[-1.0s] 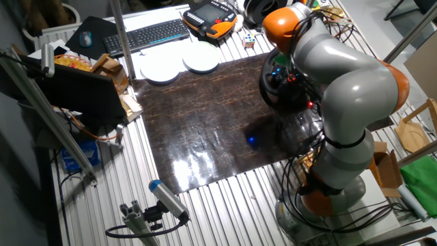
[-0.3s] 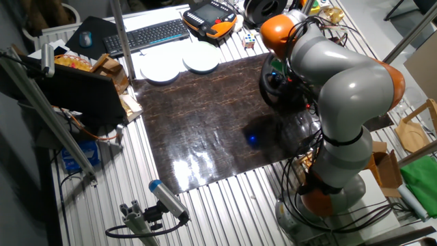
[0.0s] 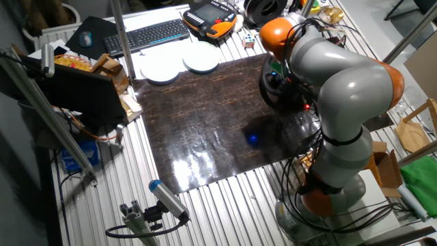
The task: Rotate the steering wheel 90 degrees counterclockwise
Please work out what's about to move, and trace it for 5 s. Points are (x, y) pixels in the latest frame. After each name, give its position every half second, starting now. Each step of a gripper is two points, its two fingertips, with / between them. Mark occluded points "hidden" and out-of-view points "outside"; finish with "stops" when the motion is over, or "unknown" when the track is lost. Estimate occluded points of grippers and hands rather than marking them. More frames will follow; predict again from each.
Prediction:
robot gripper: (296, 88)/(307, 96) (298, 91)/(305, 96) (300, 92)/(303, 95) (302, 90)/(306, 93) (305, 88)/(308, 91) (307, 85)/(311, 88) (309, 82)/(313, 84) (312, 79)/(316, 81) (313, 76)/(317, 78) (314, 72)/(318, 73) (314, 68)/(318, 68)

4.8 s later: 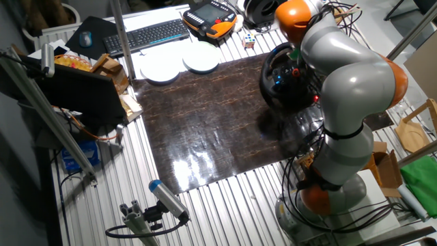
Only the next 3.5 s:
robot gripper: (314, 70)/(318, 70) (314, 66)/(318, 66) (314, 62)/(318, 61) (312, 57)/(317, 56) (310, 54)/(315, 52) stops

